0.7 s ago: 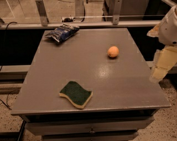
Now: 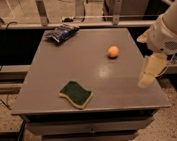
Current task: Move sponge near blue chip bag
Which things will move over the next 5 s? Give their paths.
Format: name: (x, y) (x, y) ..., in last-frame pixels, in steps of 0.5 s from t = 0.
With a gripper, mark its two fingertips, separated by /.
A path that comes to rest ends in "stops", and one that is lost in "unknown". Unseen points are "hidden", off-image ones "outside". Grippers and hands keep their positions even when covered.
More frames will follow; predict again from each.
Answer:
green and yellow sponge: (76, 94) (76, 94) (76, 94) (76, 94) (76, 94) (76, 94) (80, 86) (88, 72) (95, 56) (90, 53) (82, 46)
robot gripper with yellow fingers: (142, 86)/(138, 40) (116, 95)/(116, 51) (90, 105)/(93, 61) (80, 110)/(85, 70) (73, 110)/(79, 76) (71, 104)/(77, 82) (76, 95)/(82, 74) (84, 81)/(90, 61) (92, 66)/(97, 45) (88, 62)/(93, 41) (79, 54)/(85, 36)

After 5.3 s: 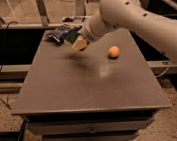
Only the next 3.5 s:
green and yellow sponge: (77, 41) (74, 39) (73, 39) (73, 39) (73, 42) (73, 44) stops
robot gripper with yellow fingers: (74, 48)/(79, 32) (71, 46)/(77, 31) (70, 45)/(76, 31) (69, 45)/(76, 31) (67, 46)/(75, 30) (66, 48)/(75, 26) (67, 45)/(78, 20) (81, 41)/(93, 14)

